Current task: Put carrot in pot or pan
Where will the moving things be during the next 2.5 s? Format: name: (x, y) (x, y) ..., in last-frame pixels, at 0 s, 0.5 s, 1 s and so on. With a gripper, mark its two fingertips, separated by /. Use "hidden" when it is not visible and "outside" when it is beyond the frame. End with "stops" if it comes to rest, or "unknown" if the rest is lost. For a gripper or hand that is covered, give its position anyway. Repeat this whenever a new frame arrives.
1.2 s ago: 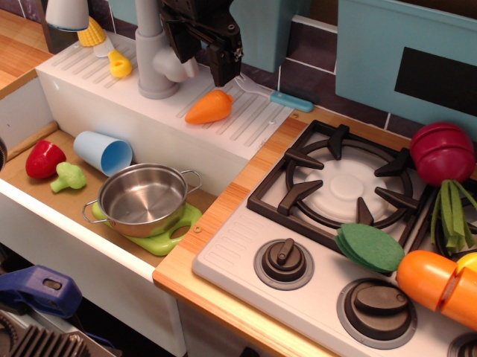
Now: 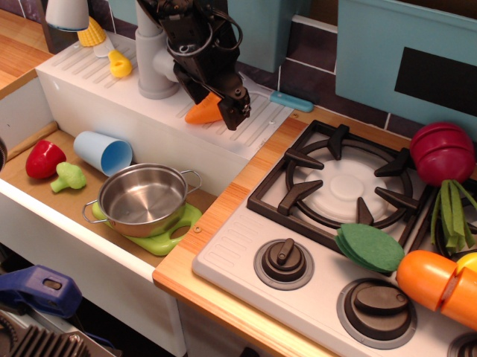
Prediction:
small orange toy carrot: (210, 108) (215, 104) (225, 104) (229, 106) (222, 113) (185, 126)
black robot gripper: (198, 103)/(233, 129) (196, 107)/(229, 134) (201, 111)/(229, 133) (208, 117)/(230, 131) (203, 124)/(228, 138) (166, 137)/(192, 152)

